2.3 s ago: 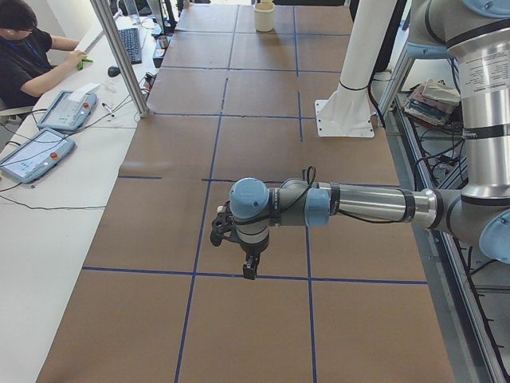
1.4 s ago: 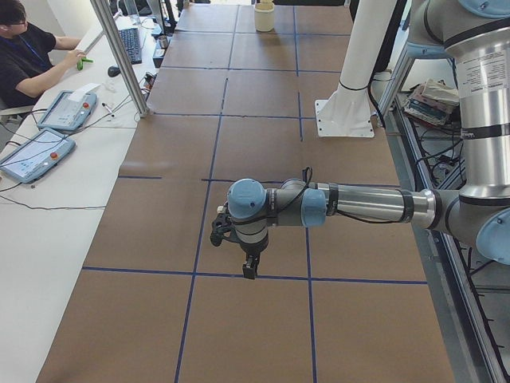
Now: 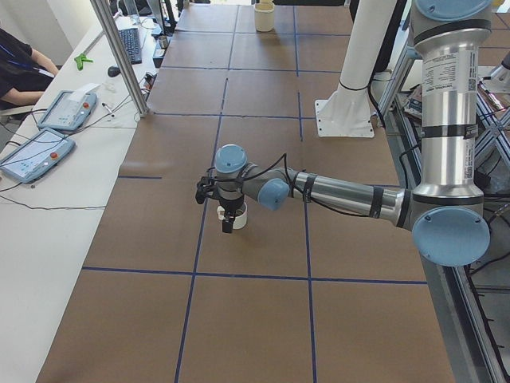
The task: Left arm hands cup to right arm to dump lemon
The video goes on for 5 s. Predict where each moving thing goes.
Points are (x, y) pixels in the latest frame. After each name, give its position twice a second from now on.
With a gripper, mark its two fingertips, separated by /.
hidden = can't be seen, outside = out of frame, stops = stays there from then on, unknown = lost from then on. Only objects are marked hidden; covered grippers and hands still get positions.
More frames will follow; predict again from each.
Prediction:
white mug: (235, 216) (235, 216) (235, 216) (233, 210) (228, 193) (223, 176) (223, 153) (227, 133) (230, 121) (233, 109) (235, 103)
robot's left gripper: (229, 231)/(235, 209) (232, 232)/(236, 211) (235, 230)/(237, 212) (235, 218)/(235, 216) (233, 205)/(233, 204) (224, 178)/(224, 177) (226, 153)/(226, 153) (237, 134)/(236, 133) (243, 119)/(242, 118) (240, 106)/(239, 105) (240, 98)/(239, 98)
robot's right gripper: (257, 3)/outside (257, 3)/outside (257, 3)/outside (257, 3)/outside (257, 3)/outside (255, 3)/outside (248, 11)/(241, 7) (242, 26)/(232, 23) (237, 44)/(226, 38) (237, 63)/(225, 55) (242, 76)/(231, 67)

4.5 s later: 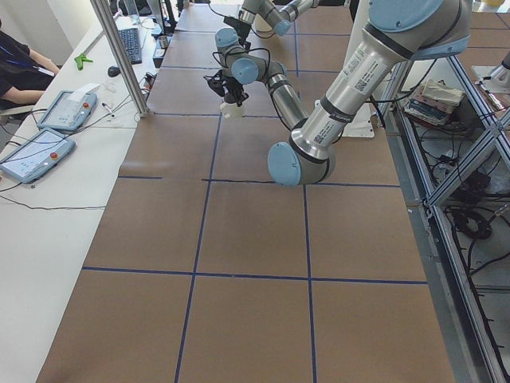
white mug: (233, 109) (235, 103) (236, 98) (239, 92) (243, 87) (246, 83) stops
robot's left gripper: (240, 107)/(239, 106) (240, 99)/(239, 98) (243, 95)/(242, 94) (247, 89)/(247, 89) (252, 84)/(251, 83) (253, 81)/(253, 81) (254, 81)/(253, 81) (256, 81)/(253, 78) (260, 80)/(248, 67) stops
robot's right gripper: (237, 61)/(225, 54) (242, 75)/(230, 67) (252, 84)/(240, 75) stops

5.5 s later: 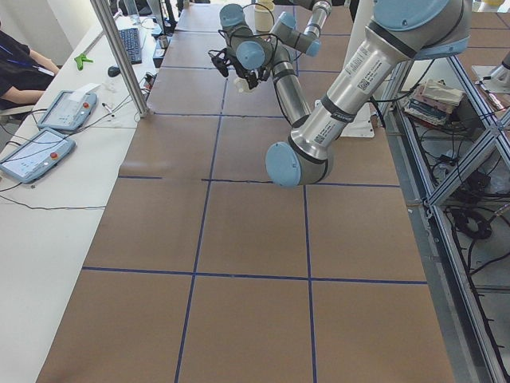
white mug: (245, 82) (238, 70) (230, 55) (240, 37) (249, 22) (252, 14) (256, 7) (259, 4) (262, 2) stops
robot's left gripper: (252, 90)/(240, 76) (254, 114)/(247, 99) (252, 133)/(250, 116) (253, 137)/(251, 121) stops
robot's right gripper: (252, 85)/(241, 77) (244, 79)/(234, 70) (235, 63)/(229, 55) (243, 42)/(239, 37) (250, 27)/(247, 25) (251, 17)/(250, 18) (253, 5)/(253, 11) outside/(260, 7) outside/(261, 4) outside outside

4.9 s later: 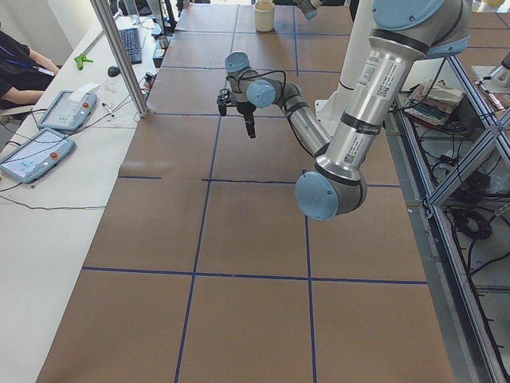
robot's right gripper: outside outside outside outside outside outside outside outside outside outside outside/(263, 0)

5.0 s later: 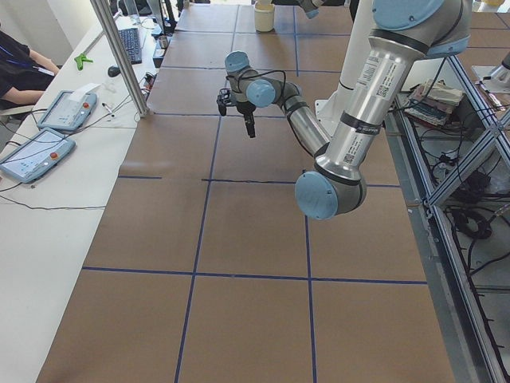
white mug: (263, 1) hidden hidden hidden (220, 31) (222, 48) (225, 73) (228, 89) (231, 92) (234, 94) (234, 95)
robot's left gripper: (253, 137)/(251, 121) (253, 137)/(251, 121) (253, 137)/(251, 121) (253, 137)/(251, 121) (253, 134)/(251, 119) (253, 130)/(252, 114) (252, 118)/(247, 102) (246, 103)/(239, 89) (242, 99)/(234, 85) (244, 101)/(237, 87) (245, 102)/(239, 89)
robot's right gripper: outside/(263, 0) outside outside outside (224, 22)/(219, 19) (226, 64)/(219, 59) (230, 87)/(225, 77) (231, 95)/(225, 83) (236, 99)/(230, 87) (240, 101)/(233, 90) (240, 101)/(233, 90)

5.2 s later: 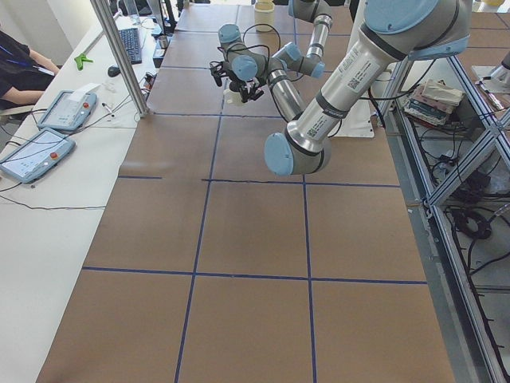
white mug: (234, 95) (235, 96) (236, 97) (237, 97) (237, 98) (237, 98) (235, 99) (233, 102) (230, 109) (226, 121) (223, 131)
robot's left gripper: (245, 102)/(239, 90) (245, 102)/(240, 89) (245, 101)/(240, 90) (244, 99)/(242, 95) (243, 99)/(243, 97) (243, 98)/(243, 98) (243, 99)/(242, 98) (240, 102)/(240, 102) (230, 106)/(230, 105) (226, 122)/(225, 121) (230, 134)/(230, 133)

